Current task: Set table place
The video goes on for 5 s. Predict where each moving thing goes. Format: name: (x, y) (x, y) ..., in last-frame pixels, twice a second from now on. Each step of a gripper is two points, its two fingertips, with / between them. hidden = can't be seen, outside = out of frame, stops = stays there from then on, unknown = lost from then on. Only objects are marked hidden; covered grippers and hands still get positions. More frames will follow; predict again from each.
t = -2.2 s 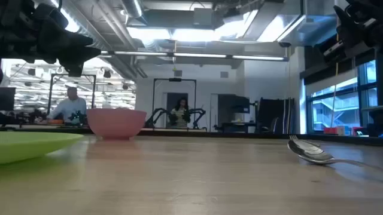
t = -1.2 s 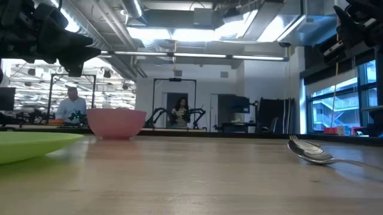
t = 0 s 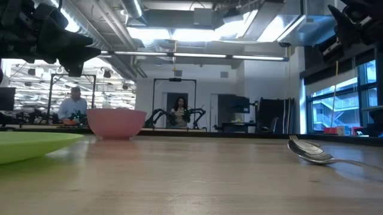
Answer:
robot's left gripper: (100, 52)/(92, 43) (100, 52)/(92, 43) (100, 52)/(92, 43) (100, 52)/(92, 43) (100, 52)/(92, 43) (100, 52)/(92, 43) (104, 53)/(99, 51) (105, 29)/(100, 19) outside outside outside
robot's right gripper: outside/(334, 2) (320, 8)/(315, 16) (302, 23)/(299, 31) (292, 43)/(291, 52) (298, 16)/(292, 40) outside (186, 22)/(197, 51) (147, 7)/(158, 39) outside/(155, 30) outside/(155, 28) (183, 11)/(194, 38)

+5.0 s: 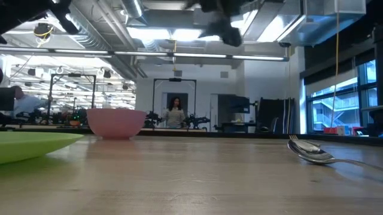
green plate: (6, 146) (6, 146) (6, 146) (6, 146) (6, 146) (6, 146) (13, 147) (72, 134) (170, 121) (197, 136) (197, 139)
silver spoon: (334, 159) (334, 159) (334, 159) (334, 159) (334, 159) (334, 159) (334, 159) (334, 159) (328, 158) (321, 157) (326, 164)
robot's left gripper: outside outside outside (69, 51)/(60, 31) (67, 110)/(55, 96) (71, 141)/(58, 131) (56, 149)/(42, 142) (63, 132)/(63, 131) (163, 105)/(163, 105) (150, 124)/(150, 124) (139, 141)/(144, 139)
robot's right gripper: (183, 11)/(194, 38) (204, 28)/(217, 48) (203, 31)/(216, 51) (211, 47)/(225, 66) (207, 49)/(222, 72) (203, 45)/(217, 68) (203, 45)/(218, 68) (202, 41)/(216, 66) outside/(224, 9) outside/(257, 6) outside/(259, 8)

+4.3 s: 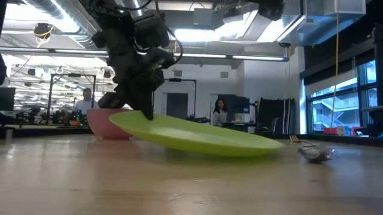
green plate: (196, 134) (197, 138) (198, 141) stops
pink bowl: (116, 124) (114, 123) (112, 123) (111, 123) (111, 123) (111, 123) (104, 123) (145, 92) (185, 88) (200, 101) (201, 112)
silver spoon: (319, 155) (324, 161) (329, 168) (332, 172) stops
robot's left gripper: (150, 121)/(150, 121) (144, 133)/(146, 132) (141, 137)/(150, 132) (132, 109)/(139, 107) (123, 102)/(128, 103) (125, 112)/(130, 113) (120, 119)/(121, 120) (165, 64)/(165, 64) (201, 75)/(201, 75) (217, 90)/(217, 90) (216, 103)/(219, 101)
robot's right gripper: outside outside/(259, 8) outside/(257, 11) outside/(257, 11) outside/(256, 13) outside/(256, 13) outside/(256, 13) (257, 5)/(258, 26) outside/(272, 17) outside/(279, 14) outside/(279, 14)

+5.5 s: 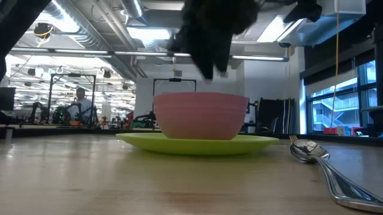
metal fork: (303, 142) (303, 142) (303, 142) (303, 142) (303, 142) (303, 142) (303, 142) (300, 140) (294, 138) (280, 119) (289, 103)
robot's left gripper: (212, 80)/(222, 73) (238, 10)/outside outside outside outside outside outside outside outside outside outside
robot's right gripper: (286, 2)/(285, 20) (318, 17)/(320, 34) (323, 77)/(332, 83) (299, 113)/(317, 118) (293, 127)/(312, 135) (293, 140)/(314, 145) (300, 144)/(310, 146) (299, 146)/(308, 148) (306, 147)/(307, 148) (271, 120)/(272, 120) (276, 96)/(277, 97)

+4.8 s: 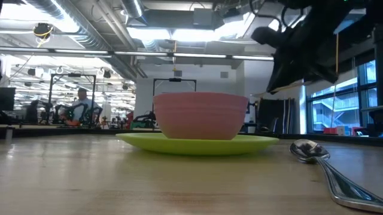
metal fork: (281, 88) (304, 132) (307, 150) (302, 150) stops
robot's left gripper: outside outside outside outside outside outside outside (272, 49)/(280, 45) (335, 131)/(377, 122) (298, 152)/(331, 149) (312, 160)/(341, 157)
robot's right gripper: (269, 92)/(270, 93) (296, 137)/(297, 137) (296, 157)/(298, 158) (285, 149)/(293, 152) (302, 138)/(310, 141) (322, 117)/(327, 119) (351, 133)/(351, 133) (368, 83)/(369, 83) (320, 18)/(320, 18) (329, 24)/(329, 24) (332, 23)/(332, 23)

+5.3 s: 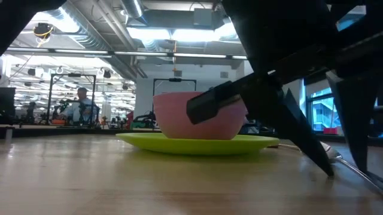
silver spoon: (349, 167) (345, 168) (344, 173) (342, 179) (339, 178) (335, 178) (314, 178) (302, 178) stops
robot's left gripper: (328, 180)/(352, 178) (340, 199)/(344, 199) outside (322, 185)/(362, 182) (325, 149)/(360, 142) (327, 171)/(355, 167) (318, 172)/(349, 167) (309, 157)/(339, 151) (289, 161)/(320, 155) (291, 158)/(321, 152) (297, 194)/(325, 191)
robot's right gripper: (336, 20)/(337, 20) (346, 14)/(346, 15) (352, 11)/(352, 11) (362, 31)/(362, 32) (352, 25)/(352, 25) (345, 28)/(345, 29) (337, 31)/(337, 32) stops

